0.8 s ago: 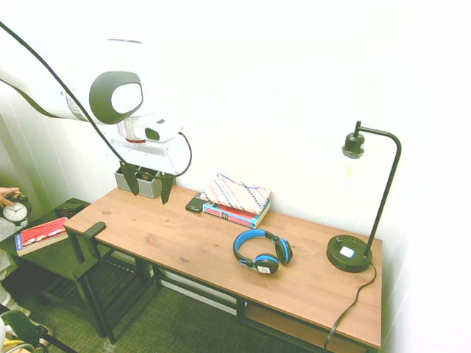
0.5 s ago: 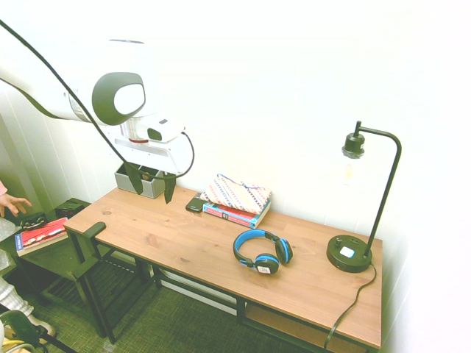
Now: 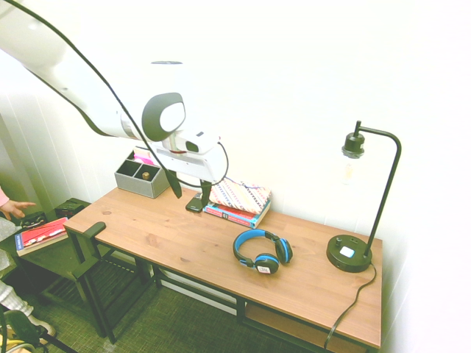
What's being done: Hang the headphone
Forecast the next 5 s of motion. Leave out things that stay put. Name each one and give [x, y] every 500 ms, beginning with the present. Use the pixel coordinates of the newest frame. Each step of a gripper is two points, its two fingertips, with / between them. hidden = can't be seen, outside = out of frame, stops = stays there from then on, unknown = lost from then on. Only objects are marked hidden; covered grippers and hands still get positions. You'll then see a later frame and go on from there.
blue and black headphones: [263, 251] [263, 251] [263, 251] [262, 251] [258, 250] [236, 248] [214, 245] [156, 241] [93, 258] [64, 270] [71, 268]
gripper: [207, 206]/[183, 197] [237, 231]/[216, 222] [246, 243]/[226, 234] [245, 243]/[232, 236] [241, 241]/[236, 238] [241, 224]/[240, 223] [213, 207]/[212, 207] [131, 229]/[130, 229] [58, 233]/[57, 233] [45, 256]/[44, 256] [55, 255]/[54, 254]

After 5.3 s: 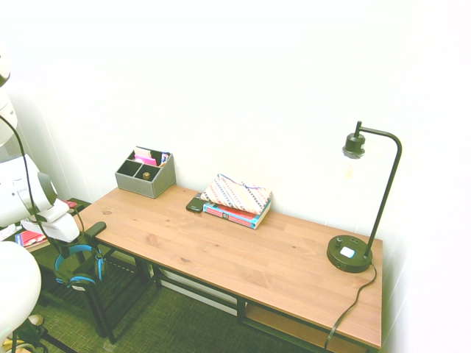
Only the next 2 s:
blue and black headphones: [79, 267] [87, 271] [96, 276] stops
gripper: [67, 253]/[66, 253] [70, 263]/[69, 263] [71, 266]/[65, 264] [61, 241]/[47, 236] [111, 201]/[86, 194]

